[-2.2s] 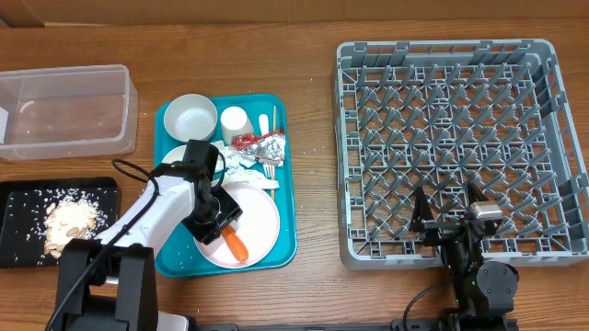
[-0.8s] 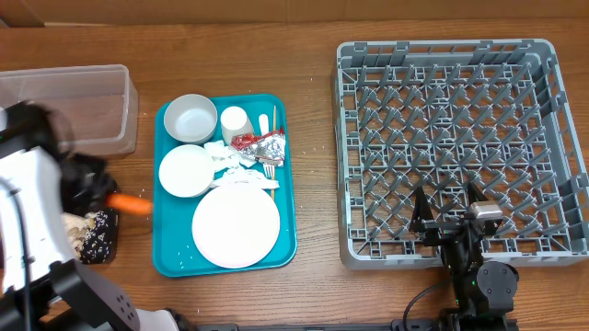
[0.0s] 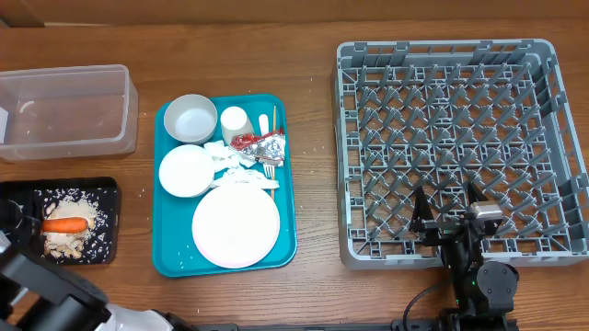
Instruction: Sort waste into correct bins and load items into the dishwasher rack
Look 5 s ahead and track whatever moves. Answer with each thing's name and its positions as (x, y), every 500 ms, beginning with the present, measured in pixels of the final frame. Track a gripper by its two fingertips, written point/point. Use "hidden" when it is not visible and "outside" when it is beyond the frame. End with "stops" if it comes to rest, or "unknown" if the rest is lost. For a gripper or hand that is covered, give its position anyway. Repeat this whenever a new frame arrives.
orange carrot: (60, 225) (60, 241) (61, 253) stops
robot's left gripper: (41, 233)/(41, 224) (48, 242)/(50, 226) (54, 242)/(56, 227) (63, 194)/(70, 169) (158, 161)/(199, 135) (186, 161)/(234, 146) (178, 179)/(227, 163) (175, 180)/(224, 163) (178, 175)/(227, 158) (193, 172)/(241, 157) (185, 177)/(233, 161)

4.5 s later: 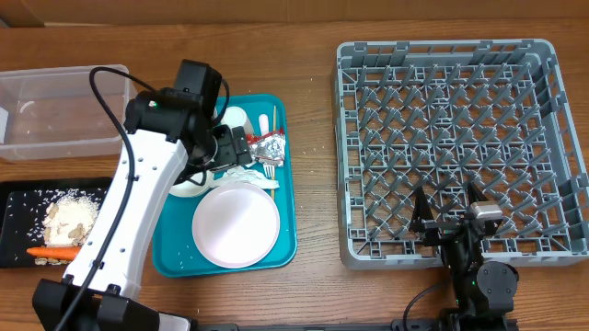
robot's left gripper: (193, 172)/(241, 157) (185, 177)/(233, 161) (99, 207)/(135, 169) (71, 205)/(97, 160) (63, 208)/(90, 163) stops
robot's right gripper: (419, 188)/(467, 184) (419, 188)/(467, 184) (419, 188)/(467, 184) (421, 186)/(469, 183) (417, 186)/(466, 174) (388, 226)/(432, 185) (418, 226)/(472, 178) (346, 138)/(372, 80) (251, 149)/(287, 115) (250, 174)/(285, 148) (226, 220)/(260, 195)

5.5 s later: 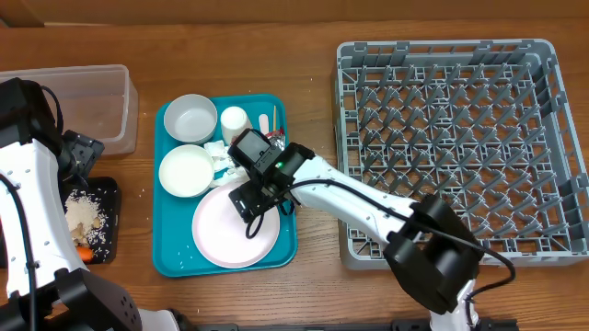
pink plate: (236, 225) (236, 225) (236, 225) (233, 226) (231, 226) (231, 227) (249, 190) (353, 102) (427, 73) (490, 61) (489, 61)
robot's right gripper: (242, 210)/(278, 191) (247, 211)/(278, 197) (250, 213)/(279, 201) (260, 210)/(272, 206) (270, 211)/(270, 210) (270, 209)/(270, 209) (287, 182)/(287, 182) (400, 103)/(400, 103) (507, 72)/(508, 72) (530, 84)/(531, 84) (531, 80)/(531, 80)

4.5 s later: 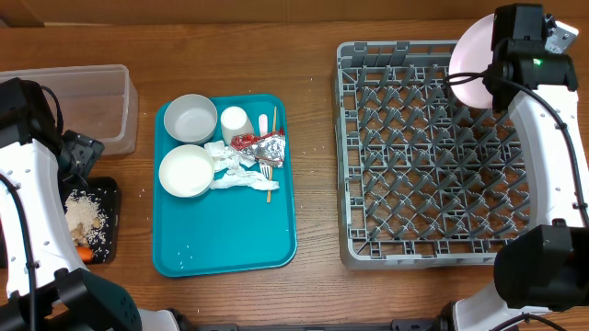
pink plate: (490, 61) (489, 61) (479, 73) (474, 78) (469, 84) stops
robot's left gripper: (61, 209)/(88, 164) (61, 209)/(88, 164) (61, 209)/(88, 164) (61, 209)/(88, 164) (61, 209)/(88, 164) (61, 209)/(88, 164) (61, 209)/(88, 164) (61, 209)/(88, 164) (61, 208)/(88, 164) (61, 209)/(88, 164) (65, 189)/(89, 144)
robot's right gripper: (530, 84)/(531, 84) (531, 80)/(531, 80) (519, 92)/(520, 92) (497, 86)/(505, 89) (431, 45)/(475, 61) (339, 69)/(379, 78) (252, 125)/(293, 116) (279, 117)/(324, 114) (448, 45)/(495, 71) (514, 49)/(556, 84) (513, 49)/(556, 84)

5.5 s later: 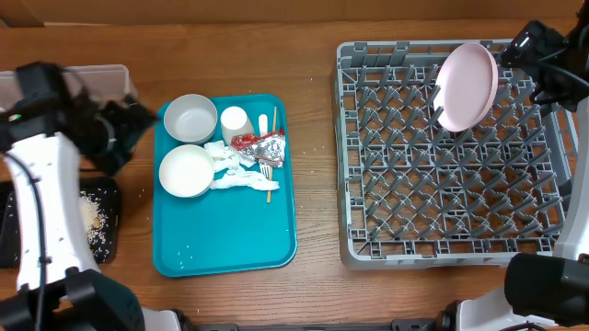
red and silver foil wrapper: (260, 147) (260, 147) (260, 147) (260, 147) (260, 147) (262, 147) (275, 142) (269, 107) (212, 65) (82, 86) (78, 106)
robot's left gripper: (136, 153)/(164, 118) (242, 124)/(287, 122) (253, 115)/(294, 127) (260, 110)/(289, 139) (257, 119)/(276, 147) (266, 133)/(267, 135) (279, 134)/(279, 135) (278, 99)/(278, 99) (193, 56)/(193, 56) (63, 79)/(63, 79) (55, 98)/(65, 89)

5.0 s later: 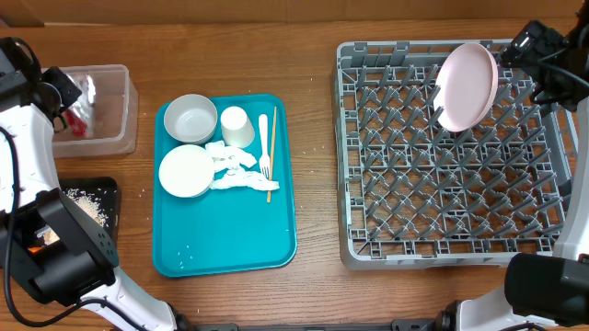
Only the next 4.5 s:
red and silver foil wrapper: (78, 106) (101, 116) (106, 119) stops
crumpled white napkin: (244, 180) (244, 180) (244, 180) (244, 180) (244, 180) (244, 180) (244, 180) (245, 181) (250, 180) (250, 159)
robot's left gripper: (55, 98)/(65, 89) (56, 98)/(90, 70) (153, 99)/(184, 78) (209, 122)/(254, 127) (229, 148)/(264, 174) (236, 159)/(264, 187) (236, 168)/(260, 193) (231, 170)/(254, 192) (243, 184)/(243, 184) (242, 166)/(242, 166)

